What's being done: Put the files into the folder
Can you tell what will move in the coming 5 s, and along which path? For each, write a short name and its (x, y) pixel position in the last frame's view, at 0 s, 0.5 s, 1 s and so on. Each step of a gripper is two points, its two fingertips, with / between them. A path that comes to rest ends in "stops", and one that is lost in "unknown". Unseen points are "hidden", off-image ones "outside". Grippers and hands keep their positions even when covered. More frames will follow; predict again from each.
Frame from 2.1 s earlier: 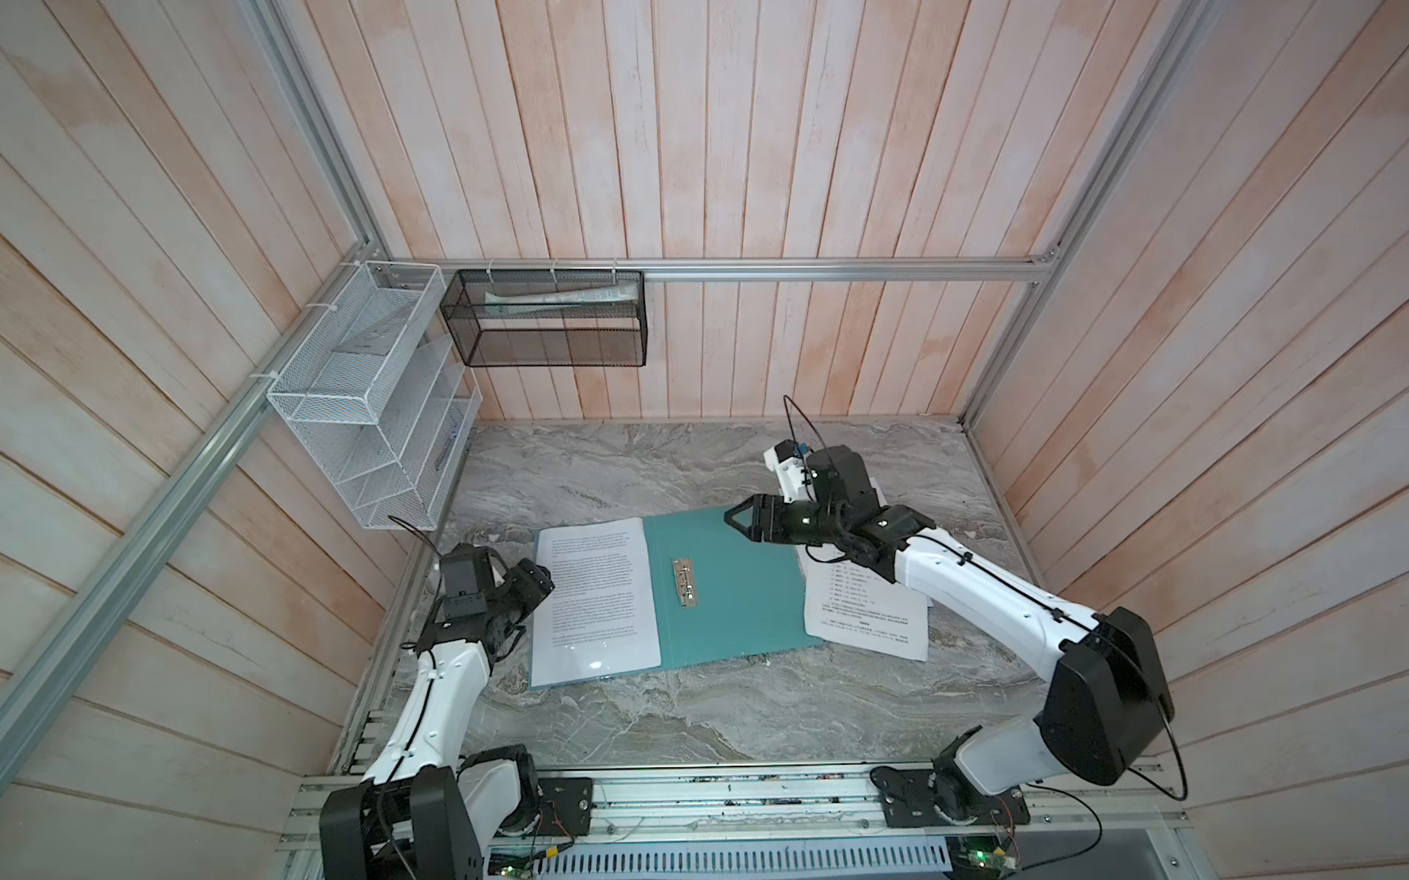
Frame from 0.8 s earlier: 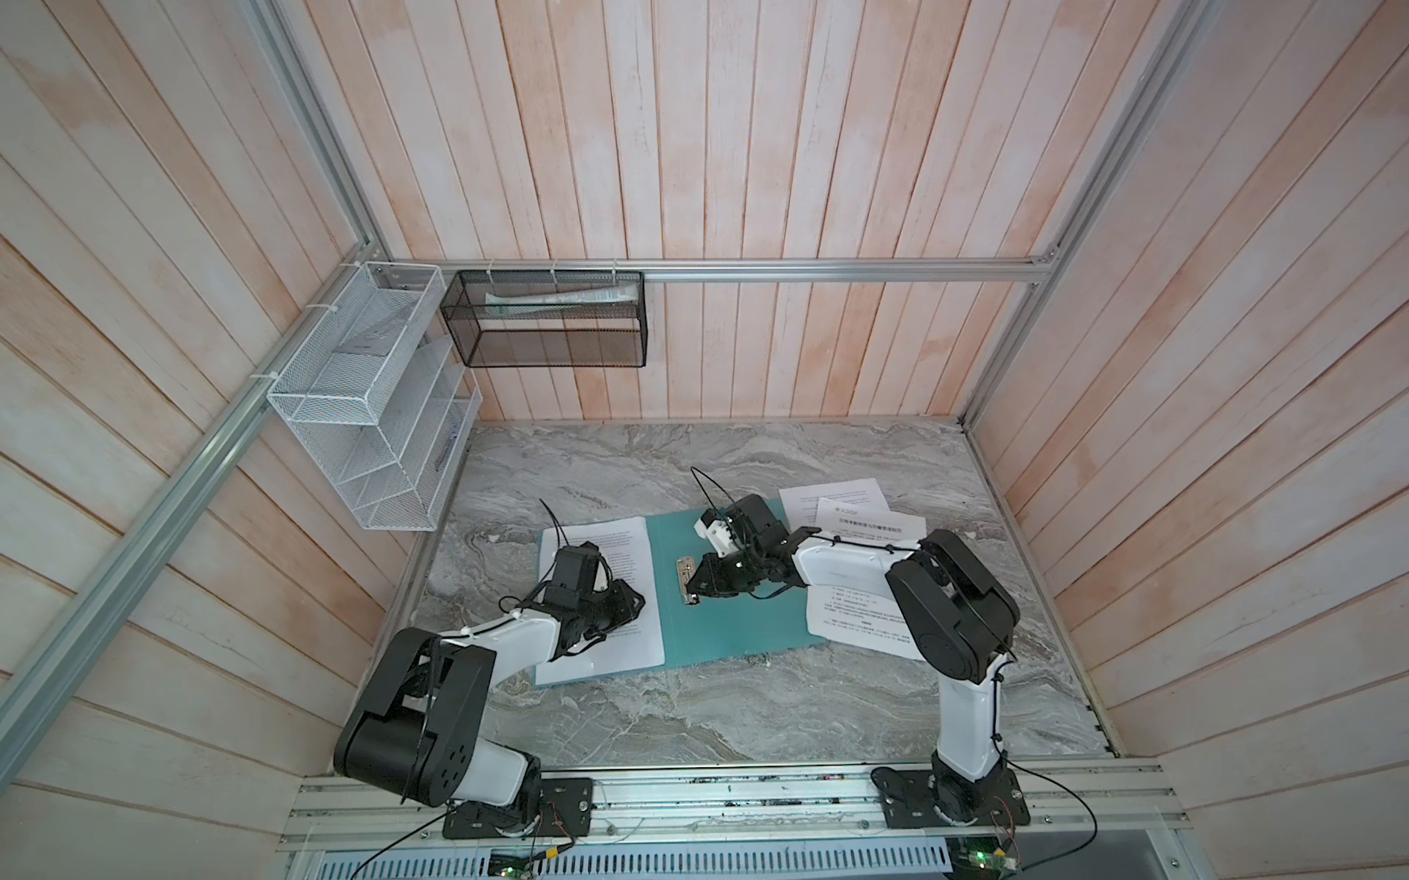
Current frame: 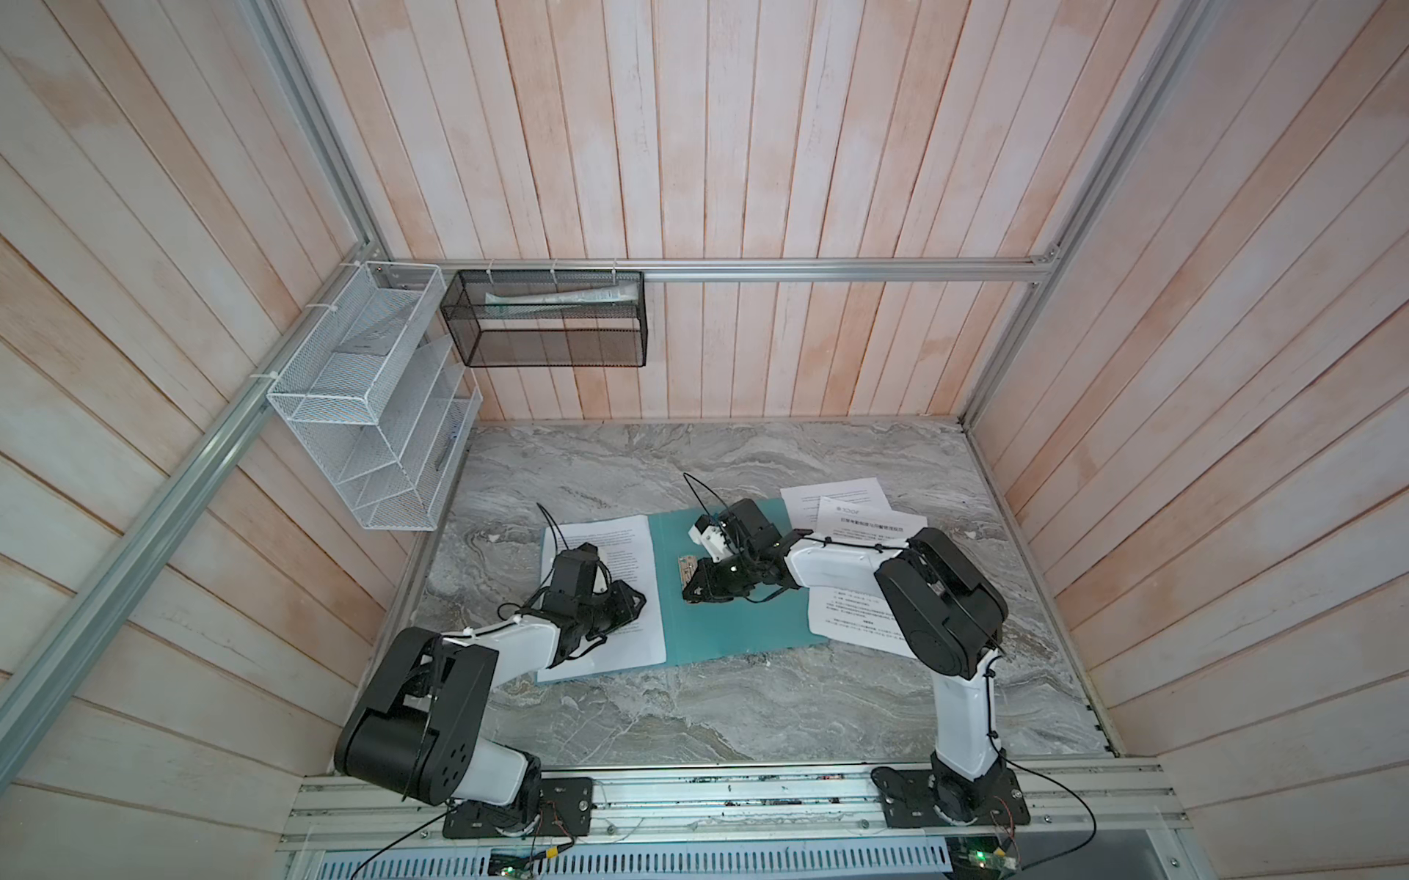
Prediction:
robot's right gripper: (684, 595)/(687, 595) (686, 594)/(690, 594) (687, 594)/(690, 594) (687, 599)/(690, 599) (688, 600)/(688, 600) (691, 592)/(691, 592) (695, 581)/(695, 581) (716, 586)/(716, 586) (704, 576)/(706, 576) (696, 576)/(698, 576) (690, 576)/(692, 576)

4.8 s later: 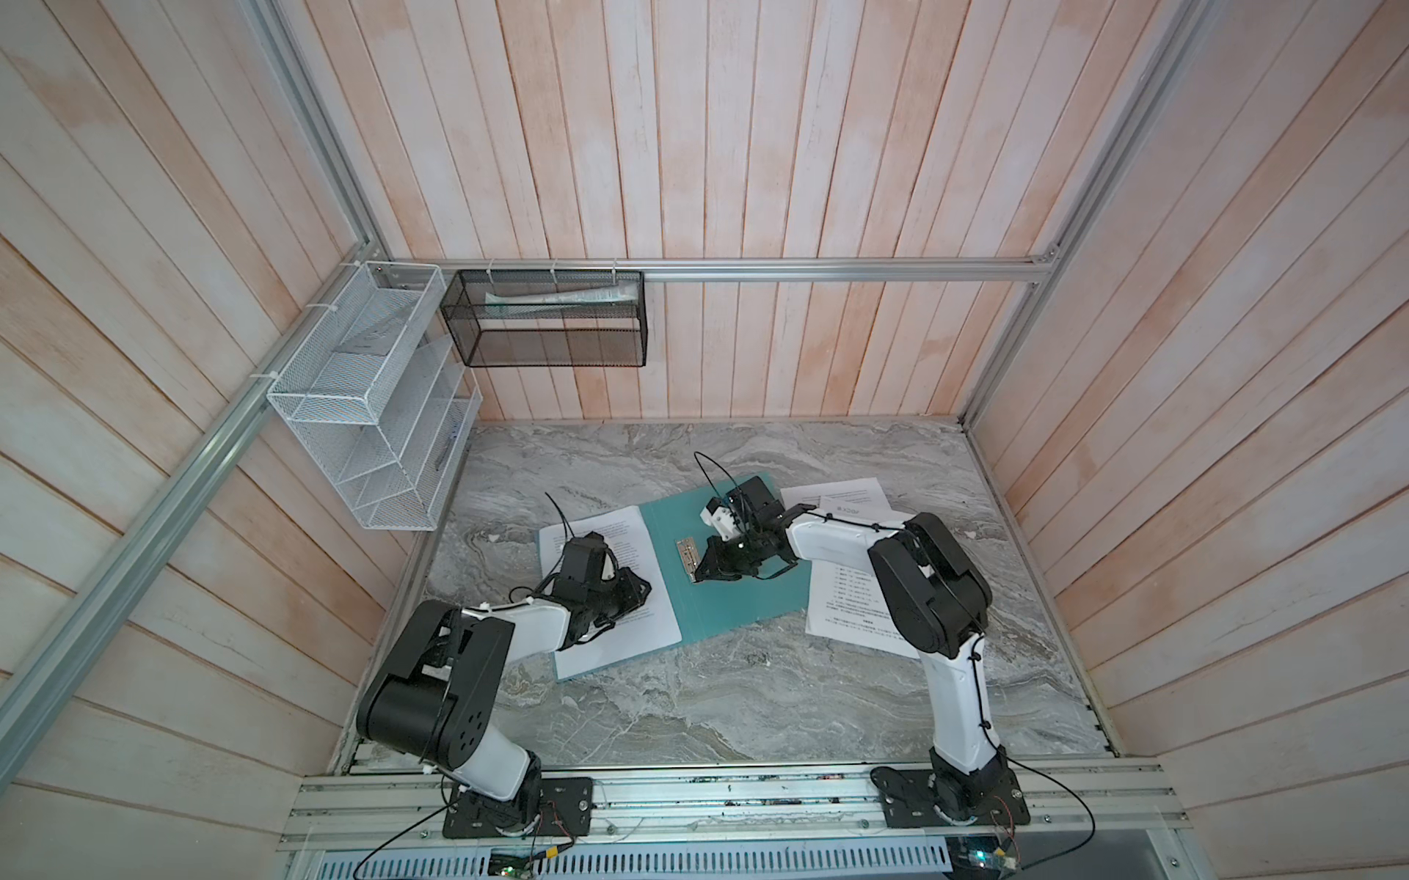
robot's left gripper: (640, 595)/(649, 589) (639, 595)/(649, 589) (639, 595)/(649, 589) (640, 594)/(649, 588) (644, 590)/(652, 585) (647, 589)/(655, 584) (642, 593)/(656, 586) (621, 620)/(640, 612) (601, 656)/(620, 644) stops
robot's right gripper: (695, 576)/(697, 576) (689, 576)/(691, 576) (691, 579)/(691, 579) (694, 578)/(694, 578) (699, 569)/(699, 569) (718, 565)/(718, 565) (726, 557)/(728, 557) (700, 560)/(703, 559) (685, 568)/(689, 567) stops

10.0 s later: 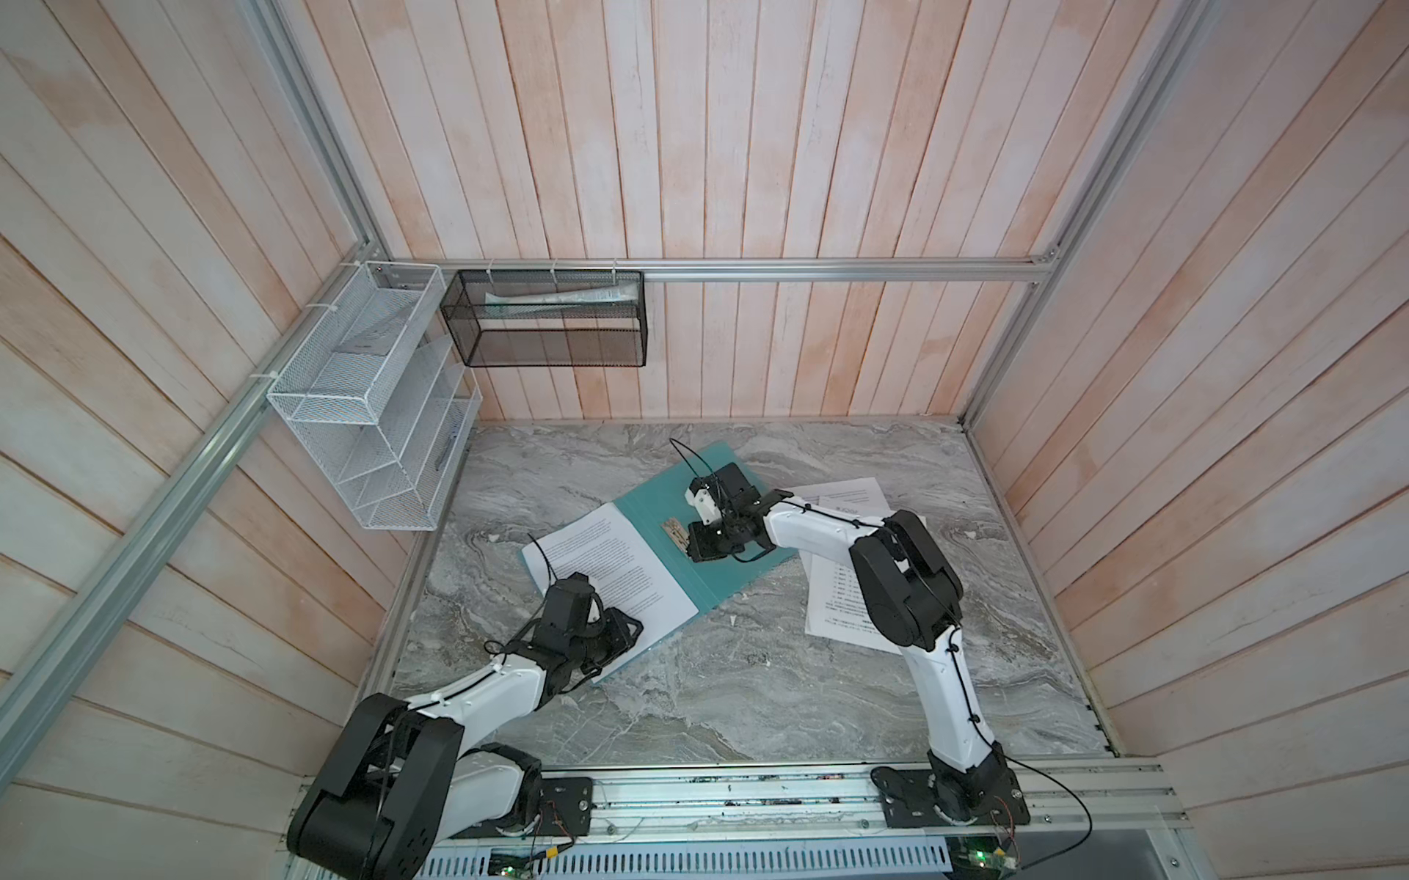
printed white sheet: (608, 587) (612, 585) (605, 590) (605, 590) (581, 572) stops
stack of printed papers: (861, 570) (861, 570) (867, 574) (867, 574) (880, 595) stops
robot's left gripper: (629, 638)/(641, 629) (631, 637)/(643, 628) (615, 642)/(639, 625) (616, 570)/(648, 554) (638, 507)/(667, 494) (613, 534)/(642, 521) (597, 617)/(619, 603) stops
robot's right gripper: (693, 555)/(693, 555) (725, 524)/(725, 524) (763, 504)/(785, 505) (766, 514)/(788, 514) (768, 574)/(787, 573) (723, 521)/(733, 521) (655, 549)/(660, 548) (658, 566)/(664, 566) (660, 576)/(665, 576) stops

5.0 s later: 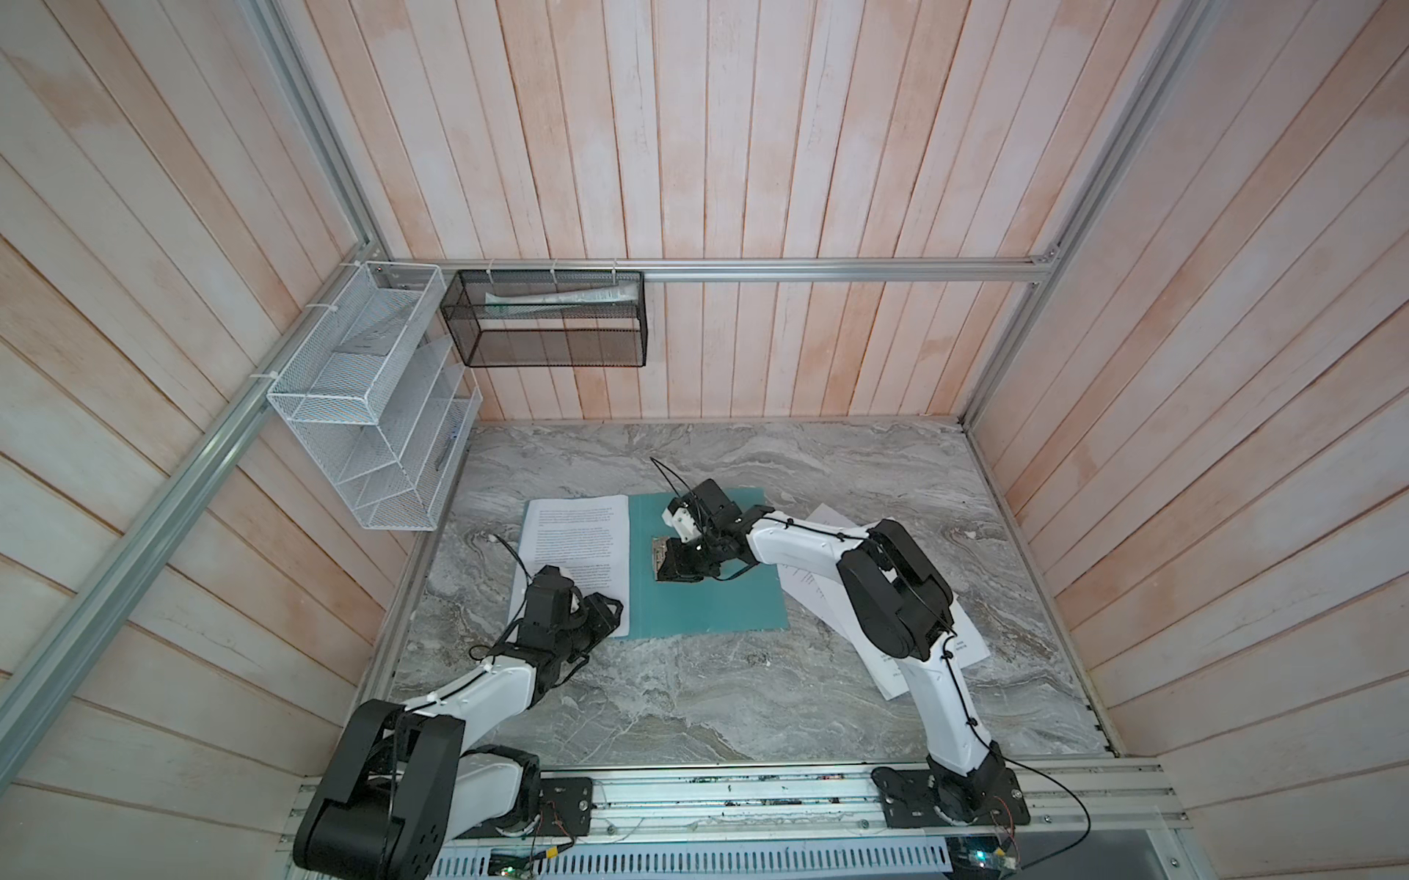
teal folder with metal clip: (652, 565) (652, 565) (649, 562) (647, 557) (658, 550) (666, 546) (680, 544) stops
printed white sheet: (575, 568) (575, 568) (573, 568) (574, 568) (584, 562) (593, 557) (606, 549) stops
robot's left gripper: (604, 620)/(621, 606) (606, 620)/(622, 605) (607, 618)/(622, 605) (620, 610)/(633, 597) (620, 611)/(632, 597) (624, 608)/(635, 594) (626, 609)/(637, 595) (625, 610)/(636, 596) (612, 630)/(626, 613) (607, 616)/(625, 600) (613, 584)/(635, 568)
robot's right gripper: (658, 577)/(660, 577) (654, 576)/(659, 576) (655, 576)/(655, 576) (661, 570)/(661, 570) (672, 561)/(672, 561) (679, 558)/(679, 558) (699, 556)/(699, 556) (711, 543)/(711, 543) (690, 556)/(690, 556) (666, 524)/(666, 524) (678, 475)/(681, 476)

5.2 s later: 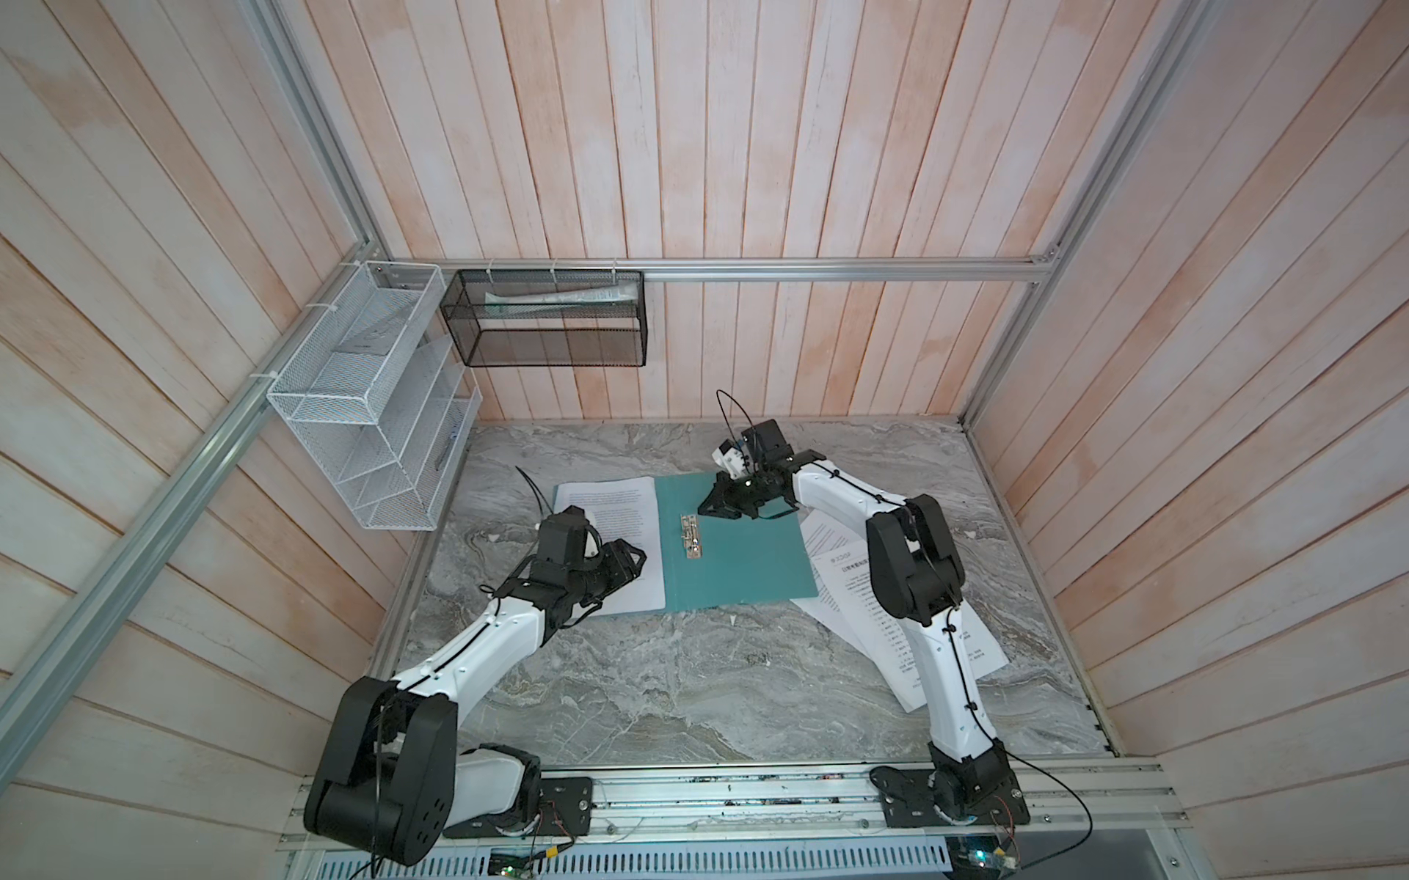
robot's left gripper: (621, 571)/(644, 556) (627, 575)/(650, 560) (627, 575)/(650, 561) (643, 569)/(669, 558) (657, 513)/(688, 506) (663, 521)/(694, 516) (674, 527)/(698, 523) (681, 533)/(698, 530) (685, 559)/(702, 555) (680, 558)/(701, 552) (660, 511)/(683, 501)
robot's right gripper: (698, 511)/(698, 511) (690, 549)/(690, 549) (671, 492)/(671, 492) (738, 491)/(758, 495) (760, 511)/(776, 514) (759, 505)/(775, 507) (759, 515)/(772, 517) (761, 523)/(772, 525) (763, 537)/(773, 539) (746, 530)/(756, 532) (716, 543)/(721, 544)

